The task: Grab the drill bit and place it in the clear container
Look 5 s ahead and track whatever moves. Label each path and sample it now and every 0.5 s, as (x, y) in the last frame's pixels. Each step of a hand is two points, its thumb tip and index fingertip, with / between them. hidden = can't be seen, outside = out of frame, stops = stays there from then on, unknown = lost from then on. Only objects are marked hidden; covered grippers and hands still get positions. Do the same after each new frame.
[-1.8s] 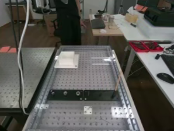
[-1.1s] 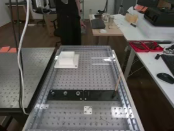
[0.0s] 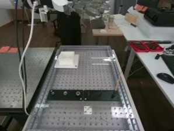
white and grey robot hand: (82, 8)/(108, 2) (85, 18)/(110, 13) (84, 30)/(110, 27) (83, 33)/(108, 29) (83, 33)/(108, 29) (84, 34)/(109, 30) (85, 39)/(110, 36) (87, 50)/(110, 51) (89, 62)/(109, 66) (91, 72)/(103, 79) (94, 78)/(101, 83)
human hand, black glove on the left: outside outside outside outside outside outside outside outside (79, 7)/(83, 9) (80, 10)/(84, 12) (81, 13)/(86, 13)

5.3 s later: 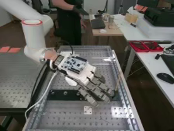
white and grey robot hand: (98, 79)/(104, 82) (100, 86)/(105, 90) (101, 90)/(106, 93) (102, 89)/(106, 92) (103, 89)/(106, 90) (103, 89)/(107, 90) (103, 90)/(107, 90) (103, 90)/(107, 90) (103, 90)/(106, 90) (103, 90)/(105, 91) (103, 90)/(105, 91)
human hand, black glove on the left: (82, 14)/(87, 15) (83, 17)/(88, 18) (84, 18)/(88, 20) stops

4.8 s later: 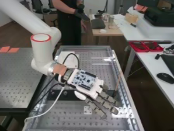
thin metal drill bit: hidden hidden hidden hidden hidden hidden hidden hidden hidden (100, 76) (97, 57)
white and grey robot hand: (103, 90)/(105, 91) (103, 90)/(105, 91) (103, 91)/(105, 92) (103, 90)/(105, 91) (103, 90)/(105, 91) (103, 90)/(105, 91) (103, 90)/(105, 91) (103, 89)/(105, 90) (103, 84)/(105, 84) (100, 72)/(102, 72) (96, 53)/(98, 53)
human hand, black glove on the left: (85, 19)/(88, 20) (85, 19)/(88, 20) (85, 19)/(88, 20) (85, 19)/(89, 20) (85, 19)/(89, 20) (85, 19)/(89, 20) (85, 19)/(89, 20) (86, 17)/(89, 18) (85, 12)/(89, 12) (85, 4)/(88, 4) (84, 1)/(88, 1)

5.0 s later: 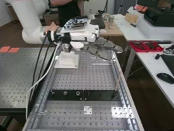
thin metal drill bit: (97, 57) (96, 46) (98, 48) (100, 52) (101, 57) (101, 59) (101, 61) stops
white and grey robot hand: (96, 53)/(98, 53) (95, 42)/(97, 42) (97, 45)/(99, 45) (99, 49)/(101, 49) (100, 54)/(103, 54) (99, 54)/(108, 51) (97, 48)/(110, 44) (94, 35)/(112, 30) (93, 31)/(112, 26) stops
human hand, black glove on the left: (84, 1)/(88, 1) (85, 2)/(88, 2) (85, 6)/(89, 6) (86, 9)/(90, 10) (86, 10)/(90, 11) (86, 9)/(91, 10) (86, 2)/(90, 3) outside outside outside outside

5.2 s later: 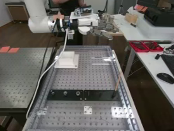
white and grey robot hand: (92, 30)/(113, 26) (90, 26)/(112, 21) (88, 20)/(111, 15) (87, 19)/(111, 15) (87, 19)/(111, 15) (87, 18)/(111, 15) (88, 18)/(109, 14) (88, 18)/(110, 14) stops

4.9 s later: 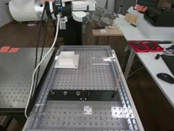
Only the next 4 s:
white and grey robot hand: (87, 18)/(110, 13) (88, 20)/(112, 15) (89, 22)/(113, 17) (89, 24)/(114, 18) (88, 22)/(113, 17) (87, 18)/(112, 14) (86, 16)/(111, 12) (85, 16)/(110, 12) (84, 15)/(109, 11)
human hand, bare on the right: (92, 26)/(100, 26) outside outside outside outside outside (92, 26)/(97, 24) (92, 26)/(98, 24) (92, 25)/(98, 23)

